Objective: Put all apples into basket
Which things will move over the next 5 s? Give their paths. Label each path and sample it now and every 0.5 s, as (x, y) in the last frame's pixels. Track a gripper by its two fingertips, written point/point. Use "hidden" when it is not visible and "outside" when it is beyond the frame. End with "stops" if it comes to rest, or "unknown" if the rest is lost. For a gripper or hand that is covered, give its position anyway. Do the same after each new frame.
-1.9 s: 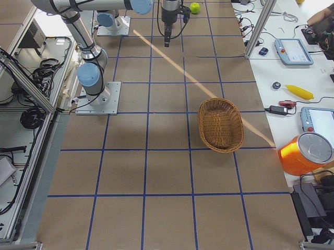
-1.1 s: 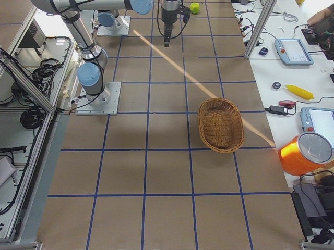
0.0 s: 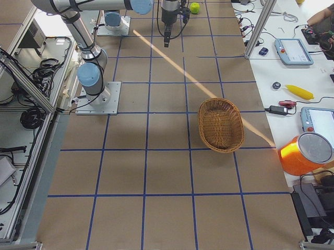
red apple: hidden hidden hidden hidden hidden hidden (182, 39) (182, 52) stops
robot's left gripper: (171, 13)/(170, 20) (170, 19)/(170, 25) (171, 18)/(171, 24) (170, 19)/(169, 25) (170, 20)/(169, 25) (178, 23)/(180, 27) (182, 37)/(186, 42) (182, 49)/(185, 55) (185, 40)/(189, 46) (185, 15)/(187, 22) outside/(175, 6)
robot's right gripper: (167, 37)/(166, 47) (167, 37)/(166, 47) (167, 37)/(166, 47) (168, 37)/(167, 47) (168, 37)/(167, 47) (168, 37)/(167, 47) (168, 37)/(167, 47) (169, 37)/(168, 47) (176, 42)/(175, 52) (183, 43)/(181, 52) (184, 40)/(182, 49)

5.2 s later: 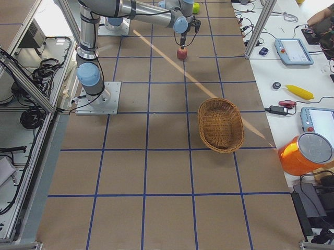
red apple: (182, 54) (182, 54) (183, 52) (185, 49) (190, 59) (200, 84) (210, 109) (217, 129) (220, 137) stops
dark purple apple: hidden (165, 6) (165, 6) (165, 6) (167, 10) (172, 18) (176, 25) (178, 41) (179, 49) (181, 49) hidden
robot's left gripper: outside/(171, 2) outside/(167, 1) (171, 3)/(168, 7) (169, 7)/(165, 11) (167, 7)/(165, 10) (173, 9)/(171, 13) (177, 21)/(179, 26) (179, 42)/(182, 46) (179, 50)/(182, 54) (182, 46)/(187, 50) (186, 35)/(191, 39)
robot's right gripper: (184, 41)/(182, 49) (183, 46)/(181, 54) (182, 49)/(180, 57) (183, 49)/(181, 56) (192, 47)/(191, 54) (206, 71)/(206, 80) (210, 103)/(213, 113) (217, 129)/(220, 139) (217, 132)/(221, 145) (213, 117)/(217, 131) (203, 76)/(205, 89)

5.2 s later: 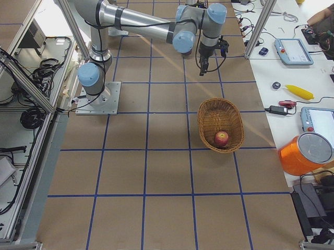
dark purple apple: hidden hidden hidden (184, 51) (184, 51) (184, 51) (190, 61) (199, 80) (208, 99) (214, 112) (217, 118)
green apple: hidden hidden hidden hidden (195, 8) (195, 7) (193, 14) (188, 28) (184, 43) (181, 51) (181, 52)
robot's left gripper: (188, 27)/(192, 31) (190, 8)/(192, 13) outside/(195, 2) (196, 1)/(195, 7) (194, 5)/(193, 11) (194, 6)/(194, 11) (193, 7)/(192, 12) (187, 21)/(189, 27) (181, 42)/(184, 48) (179, 51)/(181, 58) (180, 41)/(182, 47)
robot's right gripper: (201, 62)/(201, 74) (191, 42)/(190, 52) (185, 40)/(186, 49) (185, 41)/(185, 50) (184, 44)/(184, 53) (185, 46)/(185, 55) (190, 46)/(190, 54) (206, 60)/(205, 69) (212, 93)/(214, 104) (217, 112)/(219, 122) (218, 119)/(220, 129)

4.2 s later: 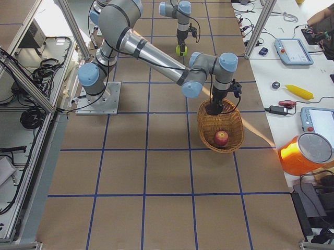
dark purple apple: (213, 109) (215, 115) (218, 121) (218, 124) stops
green apple: (182, 51) (181, 52) (181, 53) (181, 54) (181, 54) (181, 54) (181, 54) (181, 54) (184, 53) (188, 52) (192, 55)
robot's left gripper: (180, 48)/(181, 54) (180, 48)/(182, 55) (177, 30)/(179, 37) (167, 8)/(169, 15) outside/(170, 1) outside stops
robot's right gripper: (214, 104)/(216, 115) (217, 117)/(219, 128) (218, 118)/(220, 130) (216, 108)/(218, 120) (207, 66)/(208, 77) (193, 43)/(192, 52) (187, 43)/(186, 51) (183, 48)/(182, 56) (182, 50)/(181, 58) (182, 51)/(181, 58) (194, 50)/(192, 58)

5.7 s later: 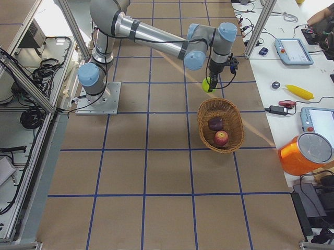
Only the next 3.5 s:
green apple: (209, 85) (213, 100) (214, 107) (213, 108) stops
robot's right gripper: (210, 80)/(210, 90) (215, 99)/(216, 109) (215, 103)/(216, 113) (214, 97)/(215, 109) (198, 61)/(198, 72) (187, 37)/(186, 47) (173, 36)/(172, 45) (170, 36)/(169, 46)

